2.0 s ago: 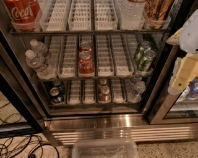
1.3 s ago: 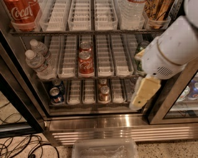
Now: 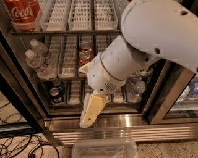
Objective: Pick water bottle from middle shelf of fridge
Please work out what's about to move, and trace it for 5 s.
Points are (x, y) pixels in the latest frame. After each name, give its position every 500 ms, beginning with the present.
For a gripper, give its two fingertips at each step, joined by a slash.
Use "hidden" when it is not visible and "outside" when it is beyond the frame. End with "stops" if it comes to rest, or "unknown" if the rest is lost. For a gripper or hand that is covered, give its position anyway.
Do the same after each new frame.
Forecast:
robot gripper with yellow fingers: (84, 126)/(79, 70) (78, 128)/(78, 73) (73, 124)/(78, 72) (67, 117)/(81, 69) (63, 108)/(84, 65) (59, 109)/(81, 65) (53, 108)/(77, 67) (33, 115)/(61, 75) (16, 123)/(46, 81) (24, 111)/(58, 76) (32, 99)/(69, 71)

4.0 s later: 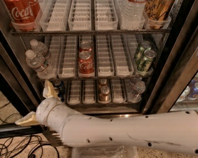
robot gripper with yellow fingers: (16, 123)/(46, 81) (24, 111)/(58, 76) (32, 99)/(69, 71) (38, 90)/(79, 67) (39, 87)/(80, 66) (37, 84)/(77, 65) (35, 79)/(71, 64) (33, 76)/(66, 63) (33, 74)/(62, 63) (34, 73)/(59, 64) (32, 74)/(57, 65)

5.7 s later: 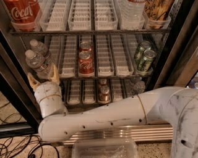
clear plastic water bottle: (39, 64) (39, 64) (40, 64) (41, 63) (41, 63) (40, 63) (37, 60) (33, 56) (32, 54) (39, 54) (46, 57)
clear plastic water bottle: (44, 54) (44, 54) (44, 54) (45, 52) (45, 51) (45, 51) (46, 49) (46, 50) (45, 50) (44, 53) (43, 57)
robot gripper with yellow fingers: (29, 73)/(54, 64) (29, 70)/(54, 61) (30, 68)/(54, 58) (32, 65)/(51, 57) (33, 64)/(49, 58) (33, 64)/(49, 57) (29, 62)/(46, 55) (26, 59)/(42, 51) (24, 58)/(41, 49) (30, 58)/(48, 49) (36, 61)/(56, 54)

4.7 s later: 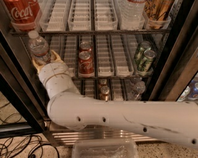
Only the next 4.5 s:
clear plastic water bottle: (43, 54) (48, 58) (53, 63) (57, 67) (59, 73) (60, 74) (63, 74) (68, 73) stops
clear plastic water bottle: (43, 56) (42, 58) (42, 60) (41, 61) stops
robot gripper with yellow fingers: (33, 58)/(52, 51) (38, 62)/(58, 56) (44, 66)/(63, 61) (48, 70)/(67, 65) (50, 74)/(68, 70) (51, 75)/(70, 70) (54, 74)/(73, 71) (58, 72)/(76, 69) (60, 71)/(78, 68) (59, 73)/(77, 69)

